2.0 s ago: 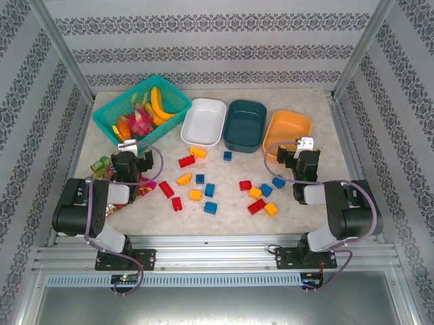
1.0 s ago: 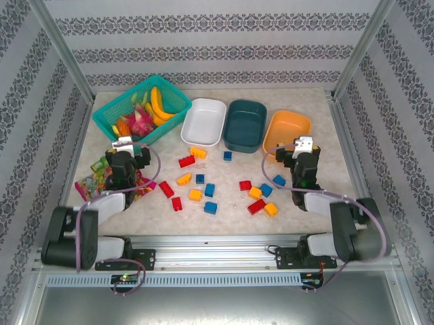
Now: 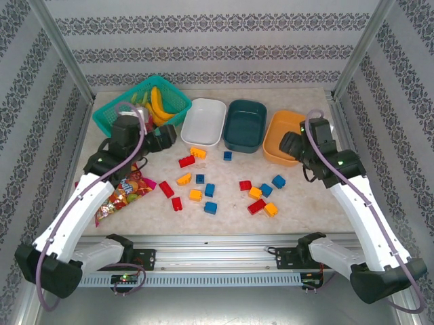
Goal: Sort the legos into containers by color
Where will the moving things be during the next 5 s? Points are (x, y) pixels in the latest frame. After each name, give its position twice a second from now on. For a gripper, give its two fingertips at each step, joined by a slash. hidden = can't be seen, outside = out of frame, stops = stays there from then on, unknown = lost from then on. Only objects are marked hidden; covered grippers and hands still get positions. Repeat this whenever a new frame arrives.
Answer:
robot's left gripper: (147, 135)/(172, 130) (196, 164)/(217, 167) (200, 165)/(222, 170) (200, 165)/(221, 169) (192, 141)/(215, 140) (183, 145)/(206, 146) (182, 154)/(204, 159) (185, 154)/(205, 161) (188, 150)/(207, 157) (193, 152)/(206, 157) (188, 150)/(201, 154)
robot's right gripper: (289, 141)/(310, 152) (276, 177)/(293, 189) (272, 178)/(284, 188) (274, 176)/(281, 181) (284, 132)/(292, 138) (278, 137)/(291, 144) (257, 129)/(276, 137) (251, 155)/(270, 163) (252, 155)/(271, 164) (253, 158)/(272, 167) (251, 159)/(269, 168)

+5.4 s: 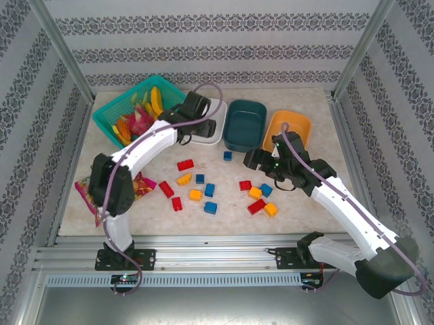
long red lego brick: (256, 207) (256, 207) (256, 207) (256, 207) hidden hidden hidden (243, 128) stops
robot's left gripper: (194, 125)/(209, 128) (196, 127)/(211, 129) (192, 117)/(213, 118) (181, 157)/(202, 158) (174, 174)/(192, 176) (174, 175)/(192, 177) (173, 163)/(193, 163) (178, 138)/(199, 132) (175, 138)/(196, 132) (166, 150)/(188, 147) (166, 170)/(184, 176)
robot's right gripper: (247, 160)/(265, 168) (248, 162)/(266, 171) (250, 184)/(264, 195) (249, 204)/(259, 215) (249, 203)/(257, 212) (252, 206)/(257, 212) (240, 175)/(247, 180) (240, 129)/(246, 132) (237, 131)/(249, 137) (231, 106)/(246, 111) (226, 189)/(240, 186)

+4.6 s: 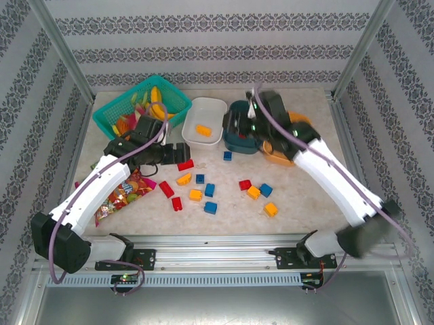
curved yellow lego brick: (184, 179) (184, 179) hidden hidden hidden hidden (196, 135) stops
blue lego brick: (266, 190) hidden hidden hidden hidden (266, 190) (266, 190) (266, 190) (266, 190) (265, 190) (278, 149)
robot's left gripper: (164, 156)/(186, 154) (168, 172)/(184, 179) (178, 177)/(190, 185) (183, 180)/(189, 184) (192, 146)/(197, 148) (193, 134)/(198, 135) (190, 133)/(200, 134) (182, 124)/(204, 124) (193, 163)/(214, 164) (190, 164)/(210, 165) (199, 148)/(220, 148)
robot's right gripper: (227, 120)/(243, 122) (227, 191)/(241, 188) (229, 187)/(242, 185) (230, 186)/(244, 185) (232, 168)/(245, 167) (240, 138)/(254, 142) (240, 145)/(254, 149) (260, 175)/(276, 182) (258, 182)/(273, 192) (261, 187)/(268, 192) (278, 141)/(286, 146)

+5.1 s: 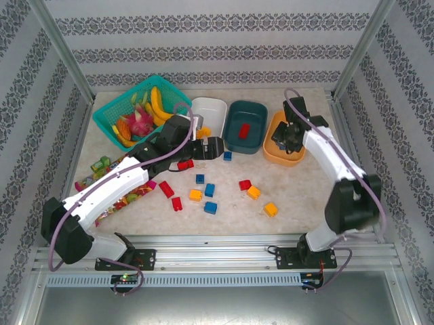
blue lego brick: (279, 144) (277, 151) (277, 152) (277, 152) (277, 152) (277, 152) hidden (277, 152) stops
long red lego brick: (166, 189) (166, 189) (166, 189) (166, 189) (166, 189) (166, 190) hidden hidden hidden (235, 139) (231, 142)
robot's left gripper: (201, 146)/(222, 146) (200, 142)/(222, 141) (174, 158)/(196, 154) (159, 177)/(174, 166) (160, 195)/(176, 185) (164, 194)/(171, 190) (180, 160)/(187, 157) (229, 128)/(235, 127) (234, 133)/(241, 133) (233, 139)/(242, 137) (233, 121)/(246, 118)
robot's right gripper: (277, 139)/(285, 144) (273, 148)/(282, 153) (271, 132)/(284, 139) (226, 167)/(240, 167) (218, 175)/(230, 173) (217, 174)/(229, 173) (241, 151)/(254, 154) (274, 130)/(284, 139) (275, 129)/(284, 140) (275, 129)/(284, 141) (276, 133)/(287, 143)

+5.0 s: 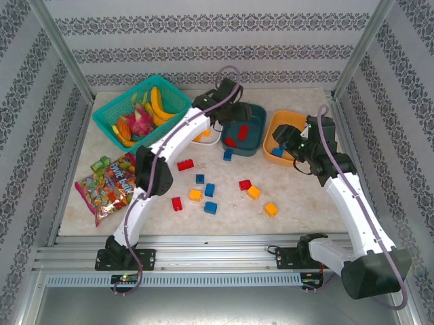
blue lego brick: (210, 208) (210, 208) (210, 208) (210, 208) (210, 209) hidden hidden hidden hidden (293, 153) (293, 153)
robot's left gripper: (232, 119)/(246, 116) (198, 107)/(216, 104) (162, 175)/(179, 171) (153, 191)/(169, 187) (150, 194)/(166, 189) (151, 195)/(166, 190) (185, 163)/(200, 159) (215, 147)/(230, 145) (215, 148)/(230, 145) (201, 148)/(218, 146) (177, 158)/(194, 155)
robot's right gripper: (276, 133)/(287, 143) (261, 152)/(276, 156) (230, 180)/(245, 179) (203, 211)/(222, 201) (205, 215)/(216, 202) (209, 211)/(214, 206) (259, 146)/(267, 147) (289, 140)/(296, 143) (288, 146)/(299, 150) (278, 129)/(292, 134) (245, 162)/(259, 163)

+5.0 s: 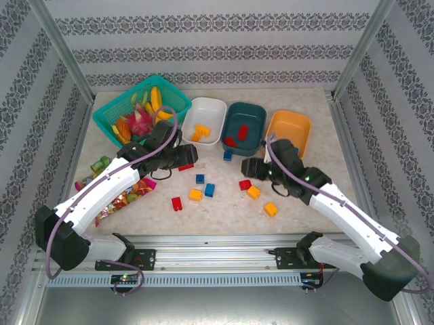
square yellow lego brick: (195, 195) (195, 195) (196, 195) hidden hidden hidden (211, 137) stops
robot's left gripper: (177, 159)/(194, 156) (187, 187)/(203, 189) (188, 196)/(203, 200) (191, 195)/(200, 198) (192, 152)/(202, 152) (204, 128)/(213, 128) (205, 136)/(215, 136) (198, 134)/(213, 133) (165, 164)/(182, 160) (153, 171)/(170, 166) (156, 174)/(172, 169)
robot's right gripper: (245, 164)/(259, 165) (239, 189)/(254, 190) (239, 192)/(254, 193) (238, 193)/(254, 194) (234, 162)/(248, 165) (236, 137)/(249, 144) (237, 141)/(250, 149) (222, 154)/(239, 158) (218, 161)/(235, 163) (222, 160)/(232, 161) (223, 165)/(226, 165)

